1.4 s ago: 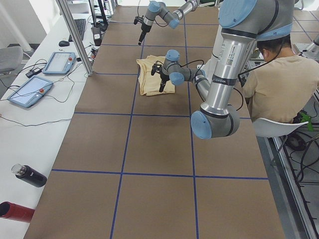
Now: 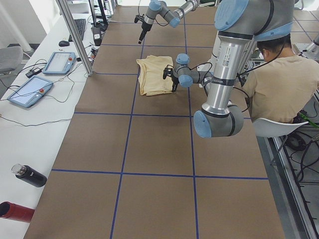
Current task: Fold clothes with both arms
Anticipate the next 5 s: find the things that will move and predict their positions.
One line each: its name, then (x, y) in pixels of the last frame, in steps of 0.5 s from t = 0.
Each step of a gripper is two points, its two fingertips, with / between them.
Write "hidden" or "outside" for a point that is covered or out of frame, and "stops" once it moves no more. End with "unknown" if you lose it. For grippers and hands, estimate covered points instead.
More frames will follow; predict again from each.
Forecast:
yellow shirt: (156, 76) (152, 78) (148, 81) (144, 84) (138, 87) stops
robot's left gripper: (173, 92)/(174, 88) (172, 90)/(172, 90) (159, 96)/(159, 96) (124, 99)/(124, 99) (108, 91)/(108, 90) (104, 93)/(110, 89) (106, 99)/(115, 92) (106, 102)/(115, 96) stops
robot's right gripper: (139, 44)/(142, 39) (139, 44)/(142, 39) (139, 44)/(142, 39) (140, 45)/(142, 40) (140, 45)/(142, 40) (140, 46)/(143, 42) (143, 56)/(148, 51) (146, 71)/(152, 67) (151, 79)/(157, 74) (154, 82)/(159, 77) (156, 83)/(161, 78)

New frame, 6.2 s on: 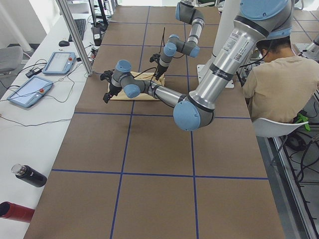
yellow shirt: (138, 86) (145, 81) (151, 76) (153, 75) stops
robot's left gripper: (106, 102)/(115, 96) (107, 102)/(115, 95) (108, 102)/(116, 95) (108, 101)/(116, 94) (115, 96)/(122, 88) (143, 89)/(148, 79) (168, 88)/(169, 78) (177, 87)/(177, 81) (181, 87)/(181, 81) (181, 84)/(181, 83) (181, 83)/(181, 83)
robot's right gripper: (157, 80)/(157, 79) (160, 71)/(160, 71) (167, 65)/(168, 65) (172, 65)/(172, 65) (168, 62)/(170, 59) (167, 54)/(169, 49) (167, 52)/(170, 47) (167, 52)/(170, 47) (167, 52)/(170, 47) (168, 53)/(170, 48) (170, 58)/(173, 53)

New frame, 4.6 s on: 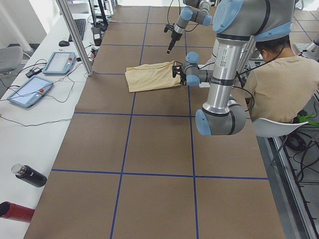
robot's left gripper: (181, 84)/(181, 83) (181, 83)/(181, 83) (181, 83)/(181, 83) (180, 83)/(180, 82) (180, 83)/(180, 82) (179, 82)/(179, 82) (179, 83)/(179, 82) (179, 82)/(179, 82) (181, 74)/(181, 74) (184, 67)/(184, 67) (168, 70)/(168, 70)
robot's right gripper: (168, 53)/(170, 48) (171, 60)/(174, 55) (173, 65)/(177, 62) (173, 67)/(177, 64) (173, 68)/(177, 65) (173, 71)/(177, 67) (174, 70)/(177, 68) (176, 69)/(176, 69) (177, 61)/(178, 61) (181, 53)/(182, 53) (168, 54)/(168, 54)

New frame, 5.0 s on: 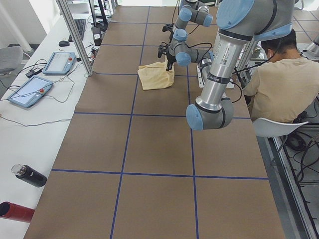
yellow shirt: (157, 75) (154, 76) (151, 76) (150, 76) stops
robot's left gripper: (168, 70)/(168, 70) (148, 76)/(148, 76) (142, 81)/(142, 80) (140, 83)/(140, 83) (136, 84)/(140, 78) (134, 84)/(140, 77) (134, 85)/(140, 77) (134, 85)/(140, 77) (135, 82)/(142, 74) (136, 79)/(143, 71) (121, 92)/(132, 85)
robot's right gripper: (167, 54)/(168, 54) (149, 56)/(150, 56) (138, 61)/(138, 61) (136, 61)/(136, 61) (133, 61)/(137, 58) (141, 70)/(146, 65) (141, 72)/(146, 66) (133, 68)/(137, 61) (125, 63)/(130, 57) (128, 44)/(131, 38) (141, 16)/(141, 10)

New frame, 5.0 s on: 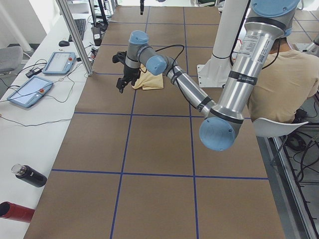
robot's left gripper: (121, 92)/(132, 86) (121, 121)/(131, 112) (121, 147)/(131, 134) (139, 170)/(146, 154) (146, 173)/(152, 156) stops
robot's right gripper: (142, 15)/(141, 10) (157, 4)/outside (164, 4)/outside stops

